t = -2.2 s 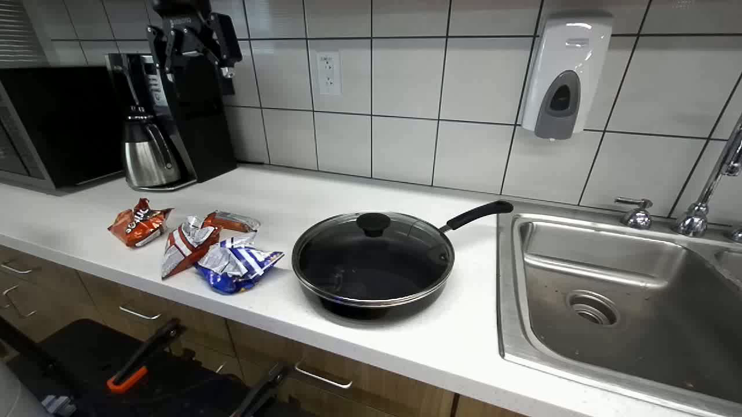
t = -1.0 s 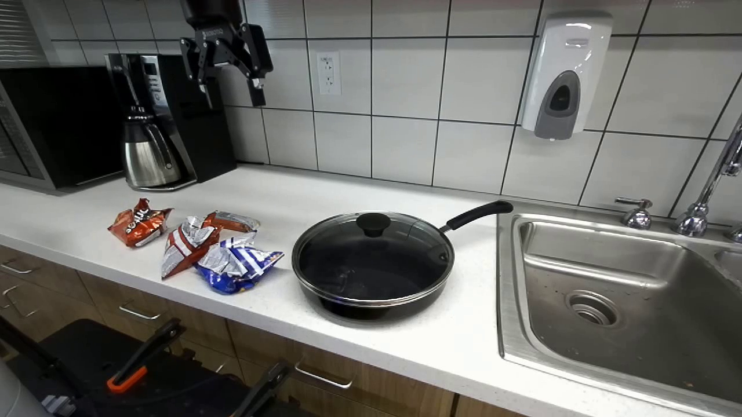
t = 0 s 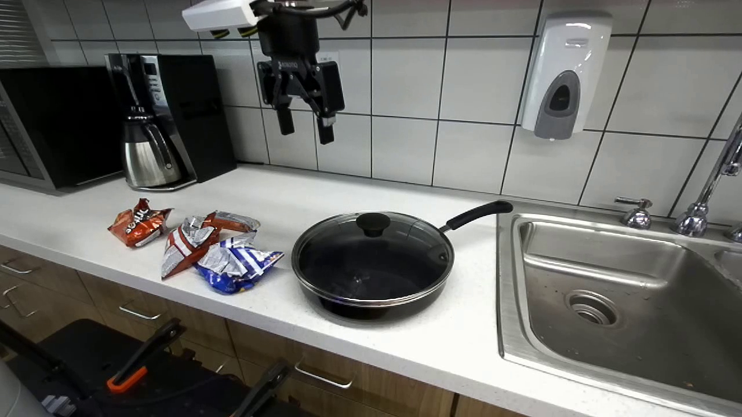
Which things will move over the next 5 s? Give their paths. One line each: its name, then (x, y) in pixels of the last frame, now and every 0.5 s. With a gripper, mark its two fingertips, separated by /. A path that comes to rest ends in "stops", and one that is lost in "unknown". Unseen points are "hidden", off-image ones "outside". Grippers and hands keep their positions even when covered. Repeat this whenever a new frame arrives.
glass pan lid with black knob: (372, 257) (372, 257) (372, 257) (372, 257) (372, 257) (372, 257) (372, 257) (372, 253) (365, 238) (354, 216) (343, 196)
gripper: (325, 142)/(288, 134) (352, 172)/(317, 160) (363, 205)/(331, 190) (370, 232)/(342, 214) (383, 242)/(357, 223) (390, 240)/(365, 221) (384, 238)/(366, 225) (383, 235)/(366, 224) (379, 217)/(363, 207) (362, 194)/(348, 186) (351, 180)/(336, 174)

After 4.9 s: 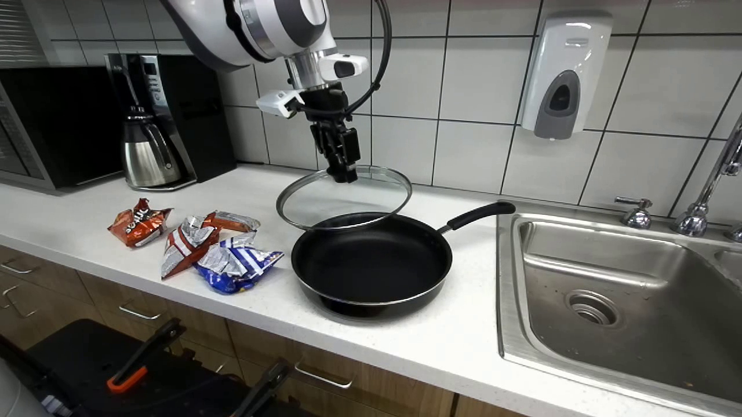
glass pan lid with black knob: (344, 197) (333, 190) (318, 187) (309, 191) (310, 198) (310, 204) (310, 206) stops
gripper: (352, 181)/(337, 175) (343, 174)/(329, 170) (322, 170)/(308, 167) (317, 177)/(303, 175) (322, 185)/(308, 182) (317, 191)/(304, 188) (318, 192)/(305, 189) (322, 184)/(302, 180) (312, 165)/(292, 162) (293, 149)/(270, 149) (264, 142)/(236, 144)

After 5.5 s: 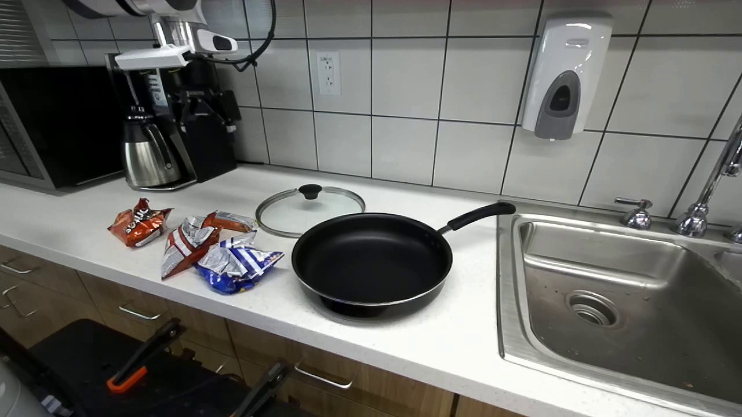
gripper: (230, 144)/(197, 144) (203, 144)/(163, 143) (182, 150)/(141, 149) (170, 157)/(134, 155) (160, 172)/(138, 168) (162, 186)/(148, 179) (152, 194)/(144, 186) (151, 197)/(144, 189) (157, 198)/(148, 189) (153, 198)/(142, 189) (153, 203)/(139, 193)

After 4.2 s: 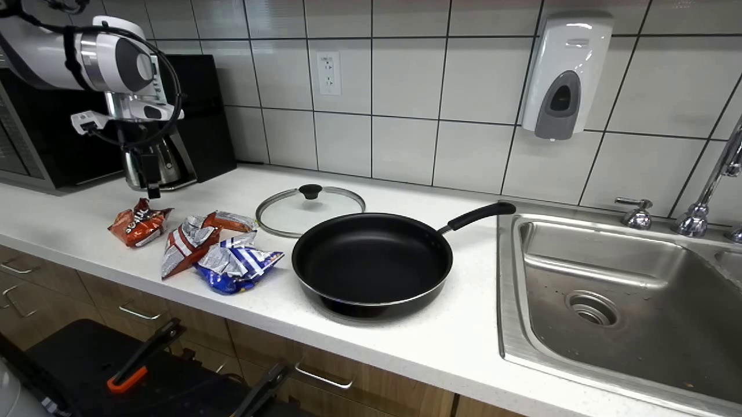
gripper: (155, 198)/(146, 188) (152, 200)/(140, 190) (153, 206)/(139, 195) (153, 207)/(138, 197) (149, 208)/(135, 198) (145, 211)/(136, 204) (142, 212)/(141, 211) (144, 212)/(144, 212) (148, 195)/(148, 194) (150, 189)/(143, 184) (134, 180)/(121, 171)

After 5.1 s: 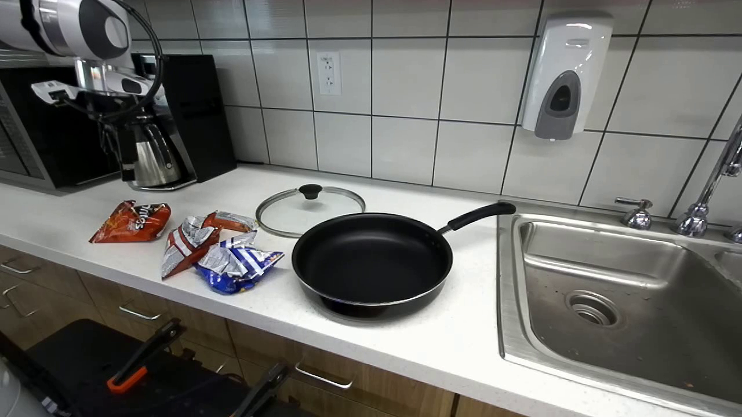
red Doritos chip bag: (132, 224) (132, 224) (132, 224) (133, 224) (133, 224) (135, 225) (134, 224) (137, 213) (147, 195) (163, 186) (179, 181)
gripper: (130, 180)/(117, 171) (108, 199)/(99, 190) (115, 213)/(107, 204) (132, 217)/(124, 208) (136, 217)/(127, 209) (135, 220)/(129, 214) (133, 218)/(132, 218) (136, 208)/(136, 208) (144, 189)/(144, 189) (158, 175)/(158, 175) (173, 171)/(173, 171)

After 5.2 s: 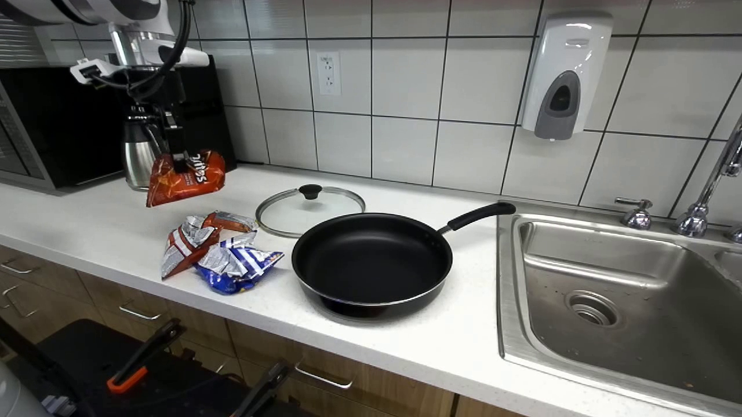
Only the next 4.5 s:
red Doritos chip bag: (185, 178) (218, 185) (256, 194) (295, 203) (319, 218) (342, 233) (354, 241) stops
gripper: (182, 172)/(182, 172) (212, 179)/(212, 179) (251, 184)/(251, 184) (289, 197)/(289, 197) (322, 209)/(322, 209) (342, 229)/(342, 228) (350, 243)/(350, 242) (357, 246)/(357, 246) (358, 240)/(358, 240) (357, 245)/(357, 240)

